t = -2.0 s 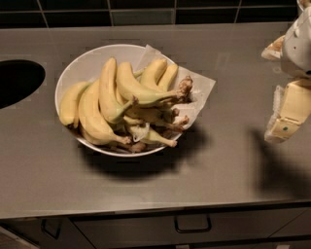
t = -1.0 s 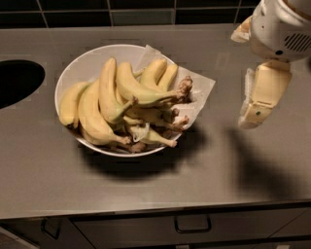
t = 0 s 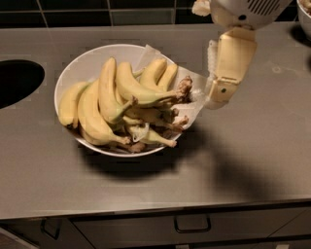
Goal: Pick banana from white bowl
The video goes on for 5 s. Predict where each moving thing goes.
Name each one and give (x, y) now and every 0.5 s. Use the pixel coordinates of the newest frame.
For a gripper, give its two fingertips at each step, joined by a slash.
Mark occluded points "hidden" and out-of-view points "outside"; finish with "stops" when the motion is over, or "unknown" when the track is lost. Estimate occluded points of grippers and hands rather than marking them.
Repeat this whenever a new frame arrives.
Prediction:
robot gripper: (211, 106)/(194, 10) (188, 93)/(174, 2) (180, 89)/(167, 0) (157, 88)/(156, 0) (123, 93)/(145, 0) (118, 91)/(145, 0) (114, 90)/(147, 1) (110, 93)/(162, 20) (110, 101)/(170, 34) (106, 108)/(166, 41) (107, 105)/(161, 45)

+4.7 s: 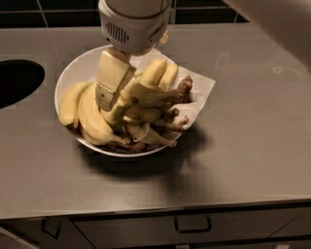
robot gripper: (105, 109)/(164, 42) (108, 103)/(160, 47) (110, 102)/(158, 52) (114, 103)/(158, 58) (117, 104)/(158, 64) (117, 100)/(157, 62) (117, 100)/(157, 63) (118, 101)/(156, 65) (118, 101)/(154, 68) (119, 101)/(151, 71) (120, 100)/(149, 74)

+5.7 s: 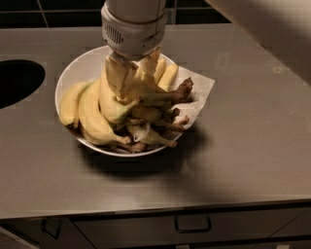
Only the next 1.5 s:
yellow banana: (140, 89) (138, 81) (136, 73) (135, 68)
robot gripper: (121, 98)/(146, 79) (120, 90)/(143, 71) (119, 82)/(140, 63) (118, 77)/(138, 57)

